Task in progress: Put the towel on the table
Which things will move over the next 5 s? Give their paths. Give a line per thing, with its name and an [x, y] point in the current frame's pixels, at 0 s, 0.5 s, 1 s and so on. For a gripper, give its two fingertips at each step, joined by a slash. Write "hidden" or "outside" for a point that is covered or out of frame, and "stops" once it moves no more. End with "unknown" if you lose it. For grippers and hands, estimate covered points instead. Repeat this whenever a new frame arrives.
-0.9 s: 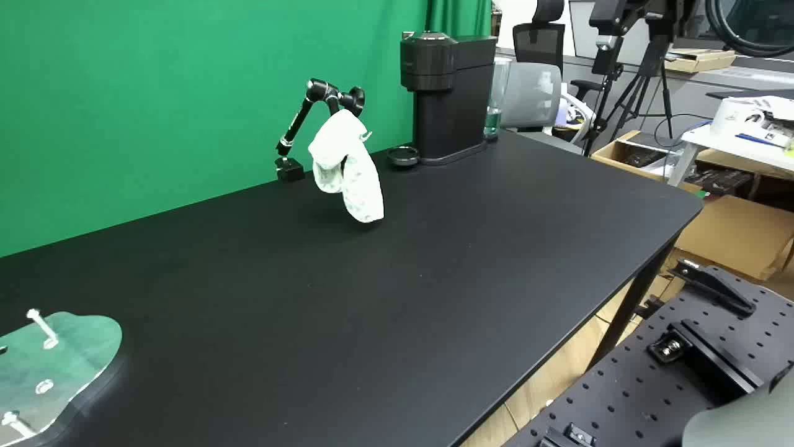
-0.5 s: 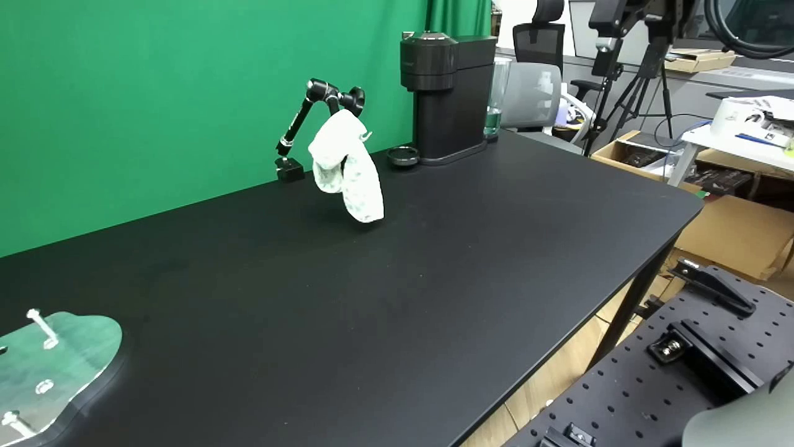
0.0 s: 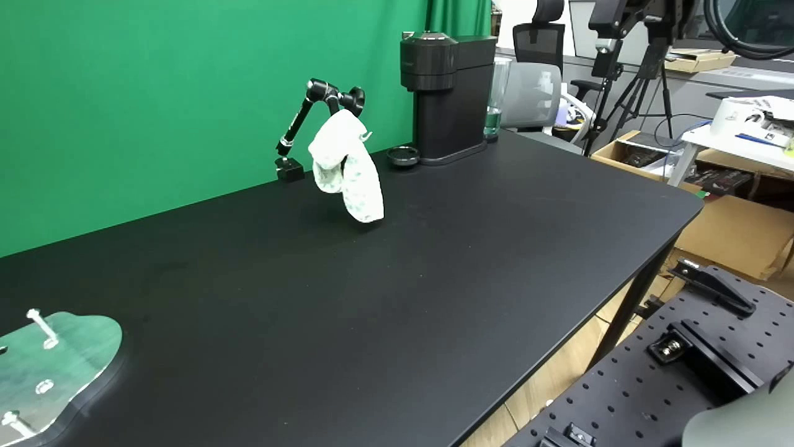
gripper: [644, 79]/[603, 77] [643, 79]/[603, 78] [557, 91]/[515, 101] [544, 93]/[504, 106] [477, 113]/[443, 133] [415, 134]/[388, 161] [391, 146]/[374, 178] [379, 138]/[368, 155] [363, 156]/[362, 157] [359, 162]/[356, 165] [371, 159]/[352, 176]

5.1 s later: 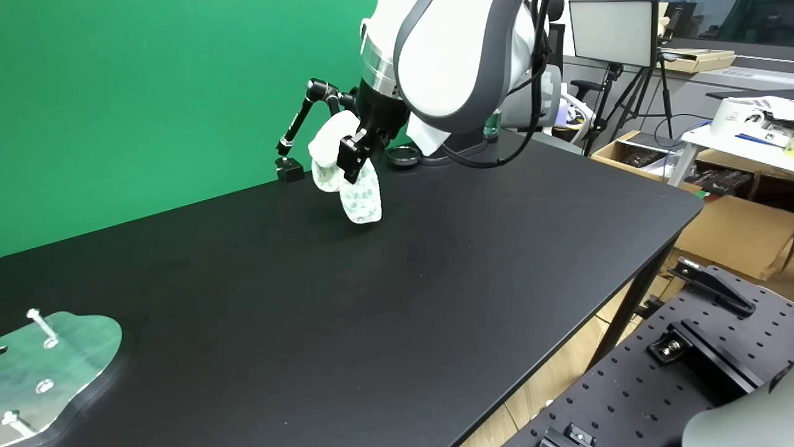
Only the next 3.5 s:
white patterned towel: [346, 166] [347, 166] [348, 166] [349, 165] [350, 165] [395, 181] [435, 212] [438, 215]
gripper: [373, 160]/[352, 178] [369, 154]/[339, 182] [375, 149]/[356, 166] [365, 163]/[361, 167] [367, 169]/[366, 169] [441, 186]/[441, 187] [471, 192]/[468, 194] [490, 197]/[470, 211]

